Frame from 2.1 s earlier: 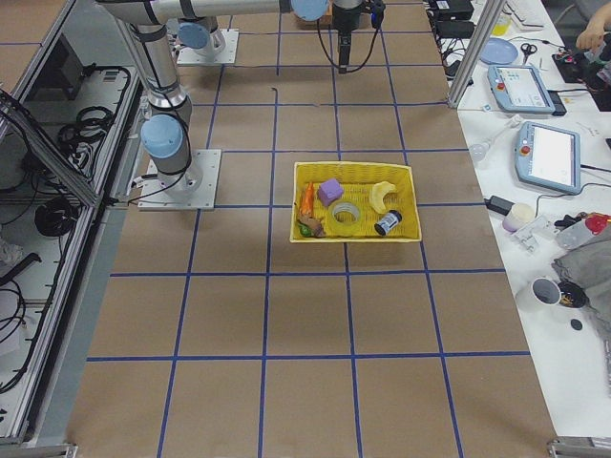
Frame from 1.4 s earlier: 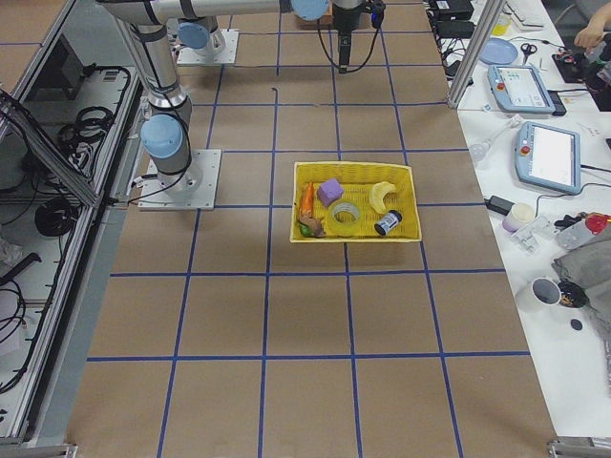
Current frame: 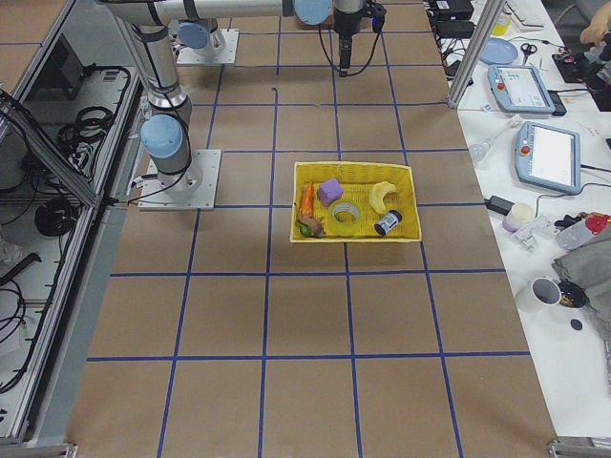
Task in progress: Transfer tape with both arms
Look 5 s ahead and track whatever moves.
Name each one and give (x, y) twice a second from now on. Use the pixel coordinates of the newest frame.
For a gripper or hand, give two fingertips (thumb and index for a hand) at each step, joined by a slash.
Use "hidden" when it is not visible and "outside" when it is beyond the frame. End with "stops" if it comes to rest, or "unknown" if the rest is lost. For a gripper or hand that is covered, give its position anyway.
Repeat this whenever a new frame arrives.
yellow tape roll: (345, 218) (345, 218) (345, 218) (345, 218) (345, 218) (345, 218) (345, 218) (345, 218) (361, 198) (380, 177) (378, 136)
robot's right gripper: (343, 58)/(343, 76) (343, 58)/(343, 76) (345, 62)/(346, 81) (352, 92)/(362, 112) (355, 145)/(372, 165) (352, 201)/(370, 221) (346, 214)/(361, 233) (346, 220)/(354, 229) (358, 221)/(362, 225) (385, 192)/(389, 196) (389, 139)/(392, 144)

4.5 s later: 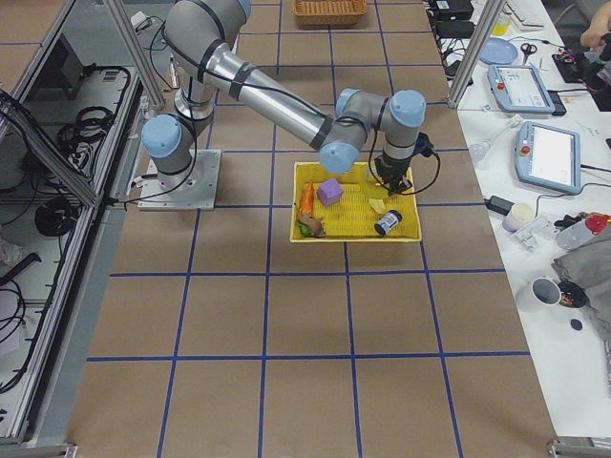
yellow tape roll: (381, 176) (378, 133) (373, 103) (367, 102) (360, 100) (355, 98) stops
human hand: (581, 42)/(590, 48) (582, 43)/(593, 50) (583, 43)/(595, 51) (584, 41)/(594, 47) (585, 40)/(594, 44) (584, 41)/(591, 45) (576, 57)/(578, 63) stops
robot's left gripper: outside outside outside outside outside outside outside outside/(351, 6) (363, 33)/(369, 42) (360, 67)/(366, 77) (355, 78)/(361, 88)
robot's right gripper: (386, 188)/(390, 193) (389, 136)/(391, 141) (376, 102)/(377, 106) (363, 98)/(364, 102) (359, 101)/(361, 105) (359, 103)/(360, 107) (365, 84)/(371, 100) (368, 69)/(371, 87) (343, 61)/(345, 80) (338, 62)/(340, 82) (338, 62)/(340, 81)

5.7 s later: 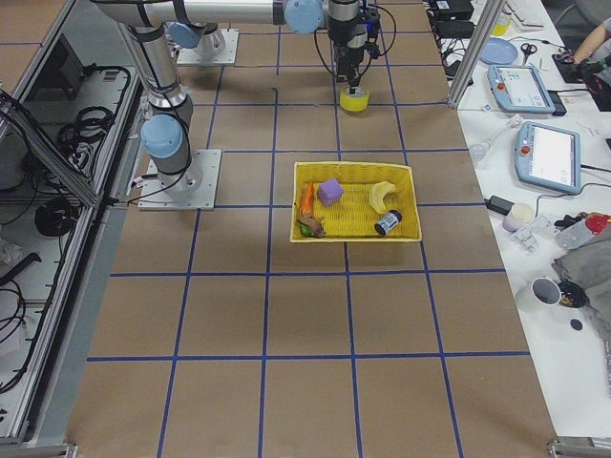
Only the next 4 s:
yellow tape roll: (354, 98) (368, 66) hidden hidden hidden hidden hidden hidden hidden
robot's left gripper: (352, 89)/(354, 92) (365, 63)/(366, 65) (367, 2)/(368, 3) outside outside outside outside outside outside

